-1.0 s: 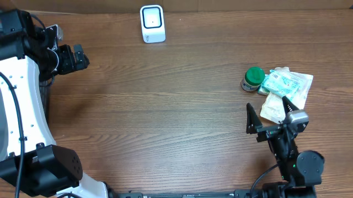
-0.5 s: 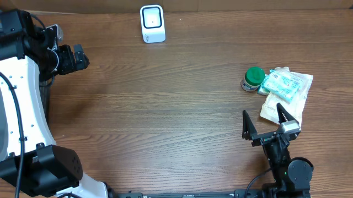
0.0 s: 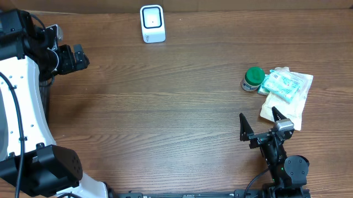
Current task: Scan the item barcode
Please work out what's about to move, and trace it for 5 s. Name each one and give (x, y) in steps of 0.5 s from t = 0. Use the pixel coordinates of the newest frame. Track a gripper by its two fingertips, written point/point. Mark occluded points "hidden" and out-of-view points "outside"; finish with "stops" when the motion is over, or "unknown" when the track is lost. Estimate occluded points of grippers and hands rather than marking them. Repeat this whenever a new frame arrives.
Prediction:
robot's left gripper: (62, 71)/(89, 62) (62, 71)/(89, 62) (61, 71)/(89, 62) (62, 68)/(91, 60) (69, 55)/(107, 57) (73, 68)/(110, 71) (85, 102)/(119, 105) (91, 110)/(123, 114) (94, 113)/(124, 118) stops

